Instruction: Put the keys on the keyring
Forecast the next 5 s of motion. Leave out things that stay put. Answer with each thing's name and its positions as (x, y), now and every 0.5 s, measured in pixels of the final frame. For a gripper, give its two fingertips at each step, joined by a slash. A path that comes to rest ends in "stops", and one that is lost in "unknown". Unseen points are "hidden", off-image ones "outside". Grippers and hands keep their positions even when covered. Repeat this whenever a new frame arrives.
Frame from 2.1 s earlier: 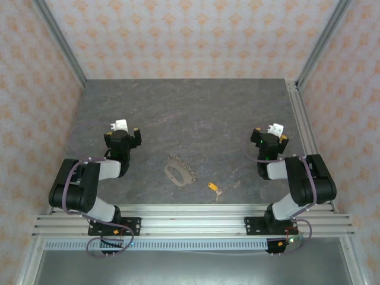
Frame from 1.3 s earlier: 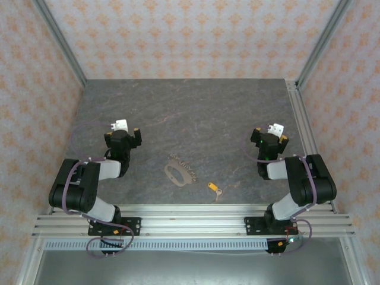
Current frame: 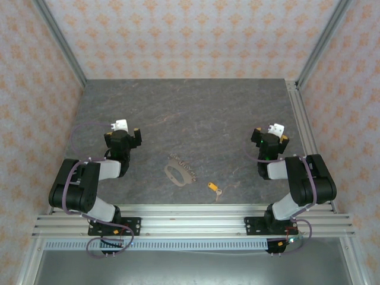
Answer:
robot's left gripper: (113, 133)/(134, 130) (113, 133)/(134, 130) (112, 122)/(134, 119) (148, 138)/(166, 138) (157, 146)/(173, 145) (157, 146)/(173, 145) (156, 148)/(171, 147) (153, 149)/(167, 146) stops
robot's right gripper: (261, 129)/(281, 136) (262, 129)/(282, 136) (264, 115)/(285, 123) (215, 166)/(232, 160) (200, 185)/(207, 179) (194, 182)/(198, 177) (190, 176)/(193, 171) (194, 181)/(196, 178) (194, 183)/(196, 181) (193, 183)/(194, 180) (191, 182)/(191, 182)

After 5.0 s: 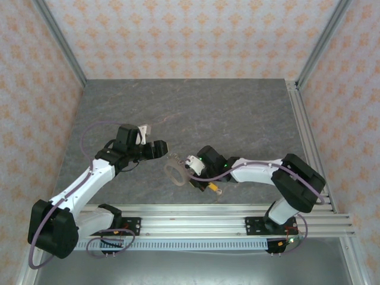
robot's right gripper: (191, 182)/(191, 182) (192, 183)/(192, 182) (193, 182)/(193, 182) (192, 183)/(193, 180) (190, 184)/(196, 174) (191, 181)/(191, 181) (189, 153)/(189, 153) (188, 142)/(188, 142) (194, 169)/(199, 165) (196, 182)/(201, 177) (194, 181)/(198, 177)

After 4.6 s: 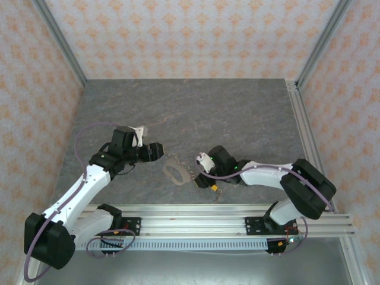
metal key holder plate with rings: (179, 169) (178, 169) (178, 169) (178, 169) (180, 171) (189, 174) (191, 180) (185, 174) (180, 172) (182, 171) (184, 172)
robot's left gripper: (150, 151)/(162, 150) (149, 151)/(162, 149) (149, 151)/(161, 149) (148, 151)/(160, 149) (152, 150)/(162, 149) (159, 149)/(164, 152) (171, 148)/(174, 153) (178, 154)/(180, 158) (184, 158)/(184, 162) stops
robot's right gripper: (196, 181)/(201, 176) (194, 181)/(197, 177) (193, 182)/(194, 180) (193, 180)/(193, 180) (192, 173)/(192, 173) (191, 169)/(191, 169) (190, 168)/(190, 167) (188, 162)/(188, 162) stops

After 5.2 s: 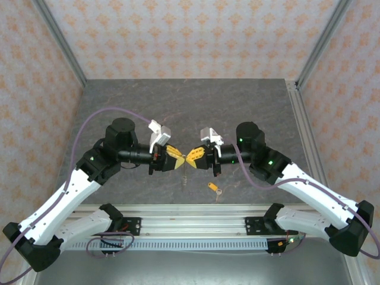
metal key holder plate with rings: (184, 174) (187, 175) (182, 169) (186, 172) (183, 174) (186, 170) (187, 167) (190, 163) stops
robot's left gripper: (183, 157)/(184, 161) (182, 156)/(183, 159) (183, 155)/(183, 156) (183, 157)/(183, 157) (183, 157)/(183, 157) (184, 156)/(184, 156) (183, 153)/(183, 153) (185, 149)/(185, 149) (187, 145)/(187, 146) stops
robot's right gripper: (187, 159)/(187, 159) (188, 159)/(188, 159) (188, 160)/(188, 160) (188, 160)/(188, 159) (189, 159)/(189, 156) (190, 158)/(190, 154) (191, 164)/(192, 159) (200, 163)/(205, 151) (200, 163)/(204, 154) (198, 155)/(200, 148) (194, 152)/(194, 147)

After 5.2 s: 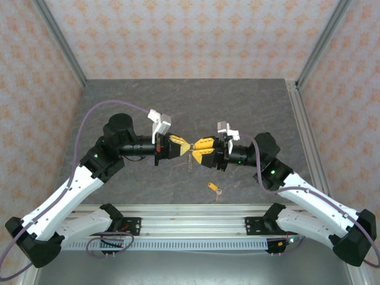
metal key holder plate with rings: (190, 162) (189, 160) (190, 163) (190, 167) (190, 170) (190, 171) (191, 173) (190, 172) (190, 172) (188, 174) (186, 176)
robot's left gripper: (189, 146)/(189, 146) (190, 147)/(190, 147) (185, 146)/(186, 151) (185, 150)/(186, 153) (187, 154)/(187, 157) (188, 157)/(188, 159) (188, 157)/(188, 158) (188, 157)/(188, 158) (188, 157)/(188, 158) (187, 158)/(187, 159) (185, 163)/(185, 163)
robot's right gripper: (193, 153)/(194, 147) (192, 149)/(192, 149) (192, 149)/(192, 148) (192, 157)/(192, 157) (191, 159)/(191, 159) (190, 159)/(190, 159) (190, 159)/(190, 159) (191, 158)/(191, 149) (197, 158)/(200, 147) (202, 156)/(212, 148) (204, 169)/(214, 166)

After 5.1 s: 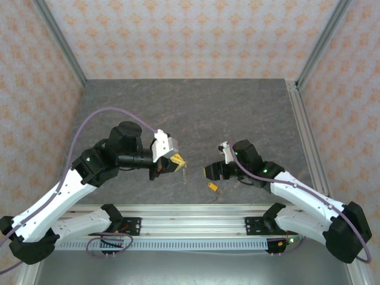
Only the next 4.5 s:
robot's right gripper: (205, 171)/(214, 168) (209, 178)/(218, 176) (216, 186)/(224, 186) (216, 187)/(222, 187) (216, 188)/(221, 188) (214, 188)/(217, 188) (214, 188)/(216, 188) (214, 187)/(217, 187) (216, 189)/(216, 189) (214, 176)/(214, 176)

